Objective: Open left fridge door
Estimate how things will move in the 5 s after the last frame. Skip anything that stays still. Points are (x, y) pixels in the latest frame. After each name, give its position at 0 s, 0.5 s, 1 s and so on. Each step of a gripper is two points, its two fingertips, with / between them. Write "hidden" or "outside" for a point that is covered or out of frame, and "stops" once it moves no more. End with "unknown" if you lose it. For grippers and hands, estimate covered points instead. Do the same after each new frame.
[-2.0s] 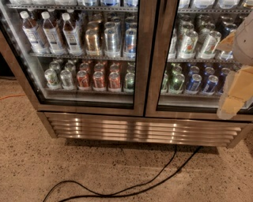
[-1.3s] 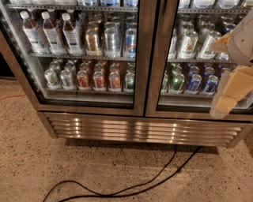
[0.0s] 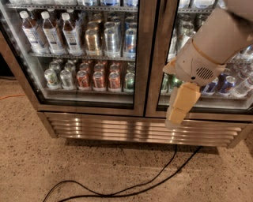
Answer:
robot gripper: (164, 70)/(170, 127) (142, 79)/(149, 131) (131, 84)/(141, 135) (138, 84)/(148, 134) (155, 86)/(163, 138) (169, 88)/(175, 141) (165, 87)/(175, 140) (160, 86)/(177, 138) (158, 86)/(178, 138) (155, 89)/(173, 137) (161, 75)/(180, 129)

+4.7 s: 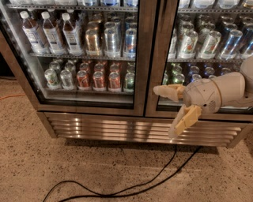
robot gripper: (154, 90)/(171, 137) (164, 68)/(185, 124) (174, 46)/(198, 112) (170, 43)/(199, 110) (160, 50)/(196, 113) (156, 52)/(192, 113) (158, 51)/(183, 110) (162, 47)/(175, 103) (170, 40)/(163, 92) (171, 31)/(160, 72) (172, 21)/(156, 52)

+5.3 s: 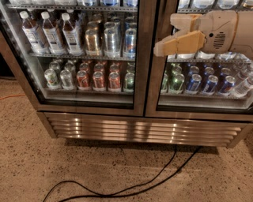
steel-framed glass fridge door: (79, 53) (79, 53) (79, 53) (79, 53) (79, 53) (72, 59) (68, 62) (66, 63) (66, 63) (76, 62) (86, 61)
robot gripper: (171, 19)/(155, 50) (163, 26)/(159, 50) (160, 27)/(159, 49) (161, 23)/(153, 51) (163, 19)/(148, 52) (164, 20)/(149, 53) (163, 20)/(149, 53) (161, 20)/(145, 50) (154, 18)/(133, 44) (151, 21)/(128, 38) (150, 25)/(128, 35)

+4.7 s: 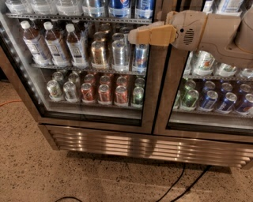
steel-framed glass fridge door: (86, 61) (86, 61) (86, 61) (86, 61) (86, 61) (85, 61) (84, 58) (82, 57) (80, 55) stops
robot gripper: (152, 25)/(129, 37) (148, 25)/(127, 34) (143, 24)/(129, 29) (140, 23)/(133, 25) (141, 22)/(138, 24) (140, 21)/(135, 23) (138, 21)/(133, 23) stops

